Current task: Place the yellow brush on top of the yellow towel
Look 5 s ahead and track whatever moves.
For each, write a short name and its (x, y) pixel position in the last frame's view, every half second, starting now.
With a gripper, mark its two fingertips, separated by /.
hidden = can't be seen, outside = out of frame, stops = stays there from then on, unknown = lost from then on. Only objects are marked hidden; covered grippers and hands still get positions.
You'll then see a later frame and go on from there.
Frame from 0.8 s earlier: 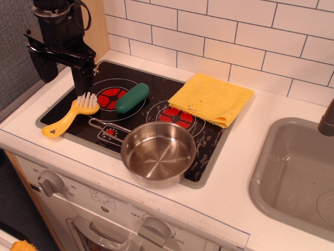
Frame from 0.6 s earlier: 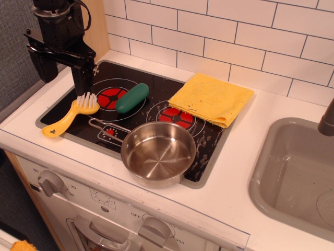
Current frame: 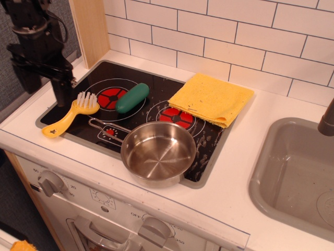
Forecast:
yellow brush with white bristles: (73, 114) (73, 114) (71, 116) (69, 118) (64, 119) (80, 76) (152, 72) (189, 82) (204, 96) (208, 101) (208, 101)
black two-finger robot gripper: (32, 93)/(63, 106) (52, 94)/(78, 106) (61, 99)/(85, 110) (69, 103)/(93, 115) (66, 102)/(90, 113) (78, 60)/(105, 69) (149, 51)/(177, 64) (184, 64)/(210, 76) (189, 69)/(217, 82) (164, 62)/(196, 75) (157, 63)/(189, 75)

